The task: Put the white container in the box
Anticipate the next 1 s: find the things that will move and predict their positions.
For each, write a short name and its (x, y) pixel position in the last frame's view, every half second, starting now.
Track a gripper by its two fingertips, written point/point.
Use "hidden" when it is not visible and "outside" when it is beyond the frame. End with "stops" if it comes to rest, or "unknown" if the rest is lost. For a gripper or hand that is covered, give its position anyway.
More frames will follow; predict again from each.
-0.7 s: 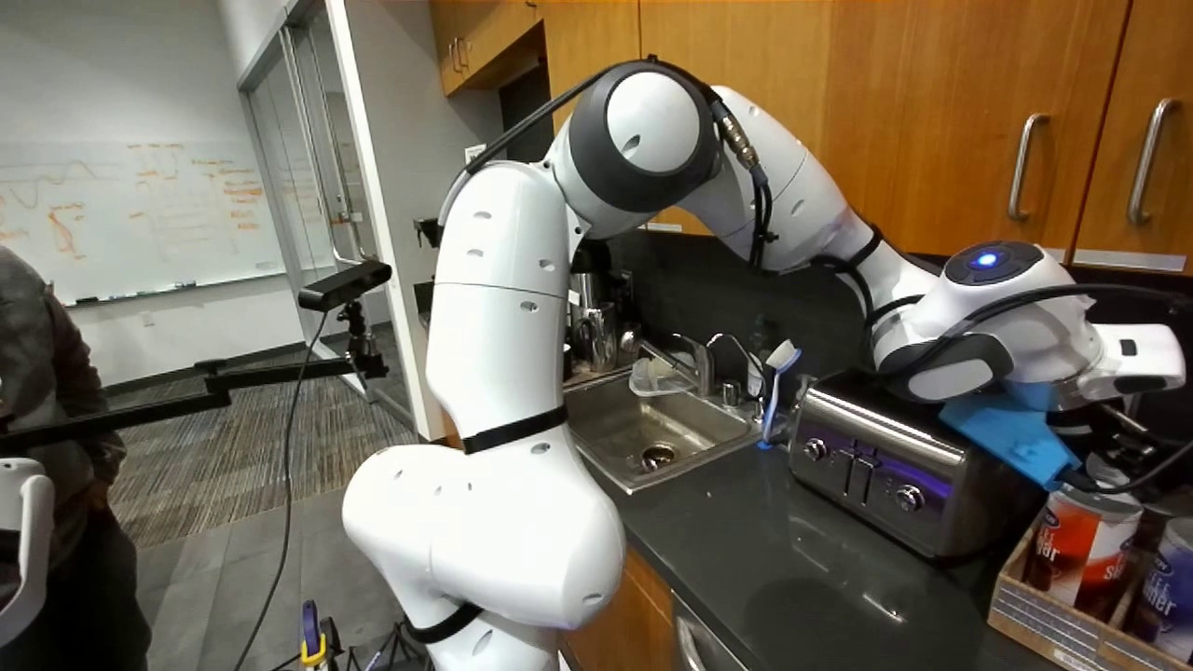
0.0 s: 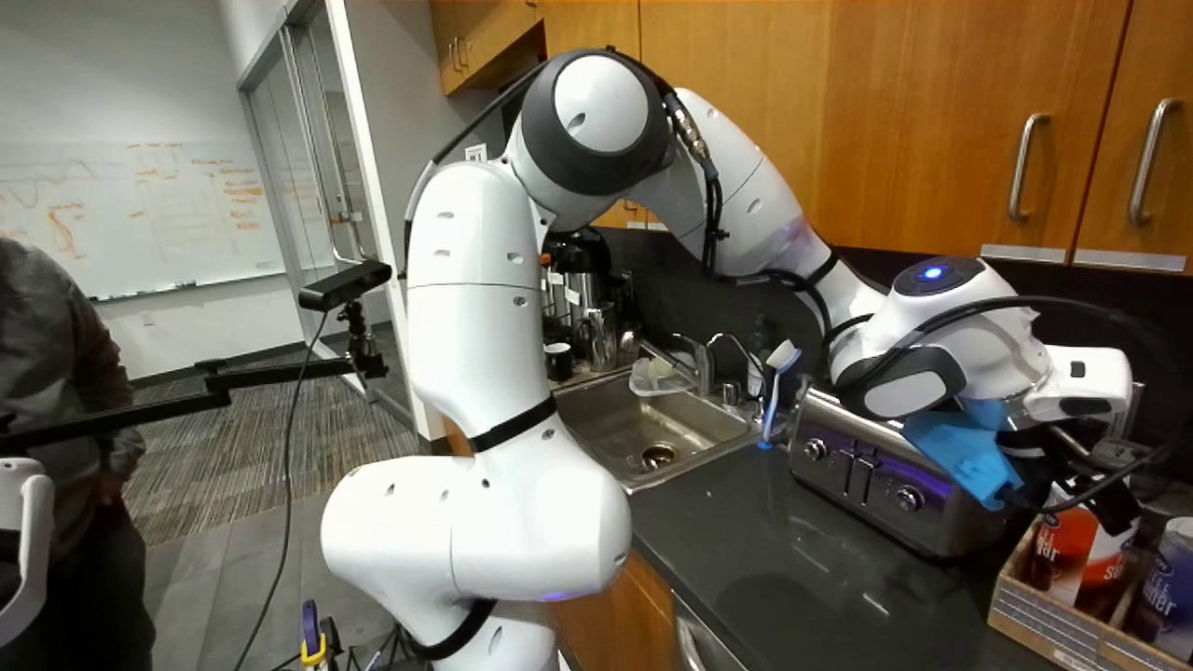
gripper: (1116, 525)/(1044, 477) (1081, 534)/(1010, 485) (979, 576)/(909, 523)

